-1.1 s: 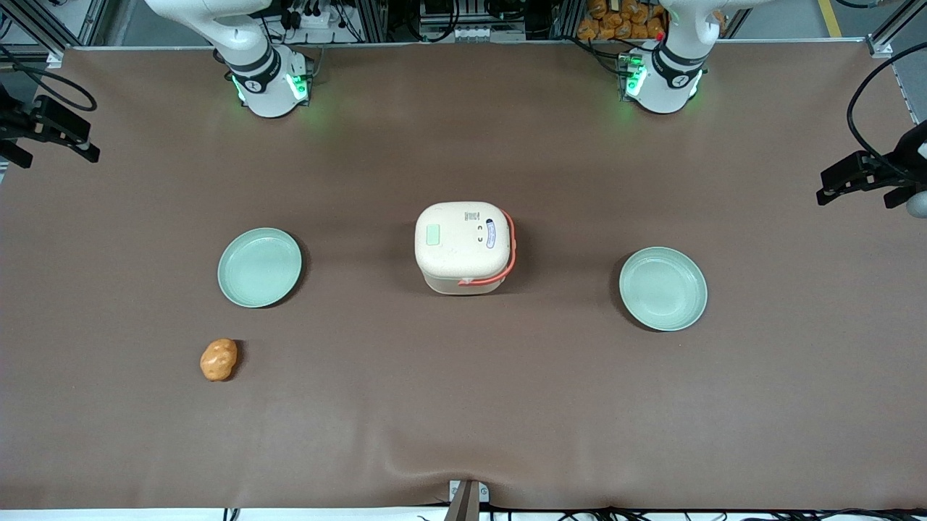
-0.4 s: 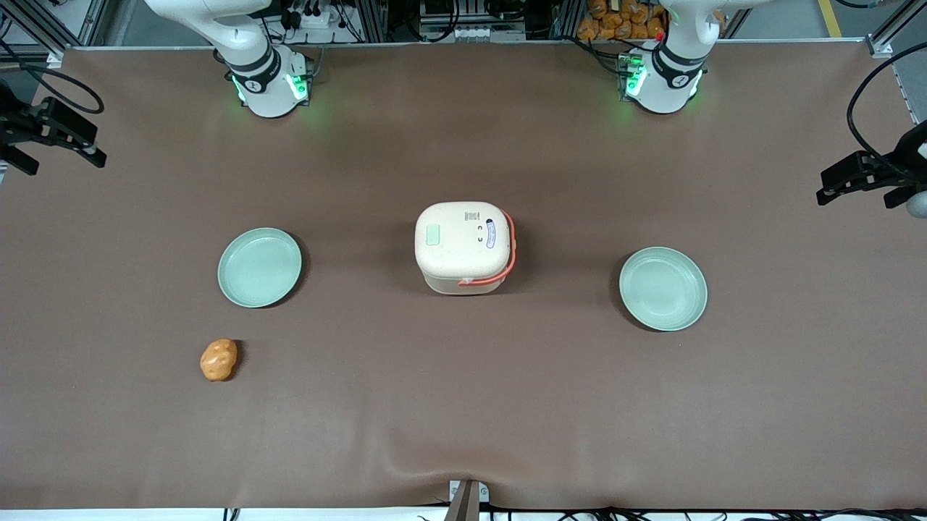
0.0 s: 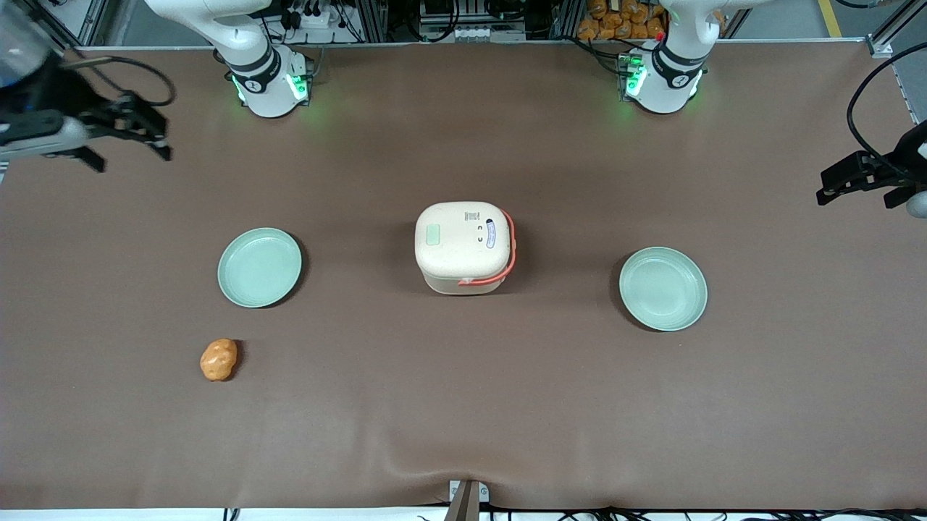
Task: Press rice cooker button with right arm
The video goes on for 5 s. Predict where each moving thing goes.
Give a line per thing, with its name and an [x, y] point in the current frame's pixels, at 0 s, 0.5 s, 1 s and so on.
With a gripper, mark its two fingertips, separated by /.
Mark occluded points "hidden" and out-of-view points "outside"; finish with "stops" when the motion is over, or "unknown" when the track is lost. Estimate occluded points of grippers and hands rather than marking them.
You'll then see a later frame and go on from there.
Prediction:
white rice cooker lid: [463, 240] [463, 240] [463, 240] [463, 240] [463, 240] [463, 240] [463, 240] [463, 240] [466, 233] [488, 224] [503, 219]
gripper: [106, 168]/[168, 157] [243, 176]/[267, 173] [361, 197]/[362, 196] [401, 224]/[401, 224] [421, 240]/[421, 240] [431, 243]/[431, 243] [432, 238]/[433, 238] [434, 239]/[434, 239] [418, 236]/[440, 236] [316, 199]/[373, 204] [189, 180]/[251, 183]

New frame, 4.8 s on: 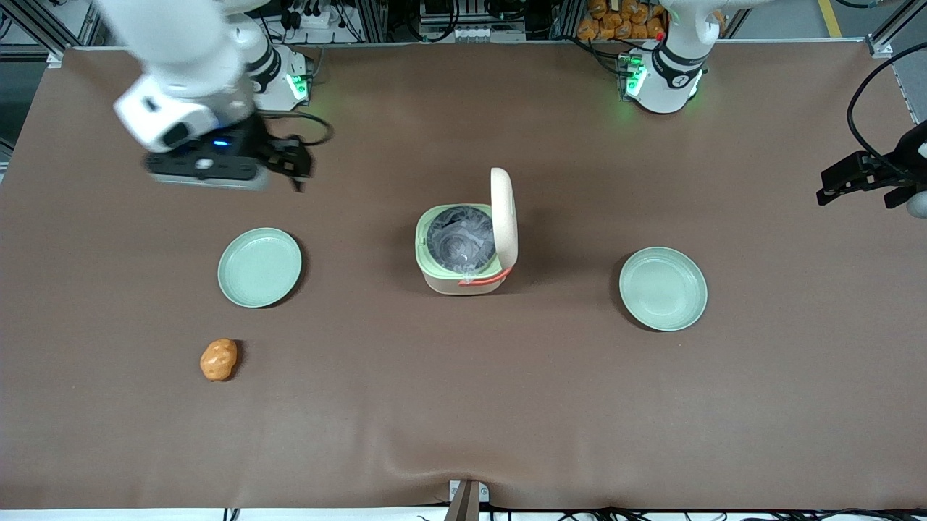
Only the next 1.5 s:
gripper: [239, 184]/[299, 188] [127, 187]/[191, 190] [49, 187]/[112, 187] [27, 170]/[91, 167]

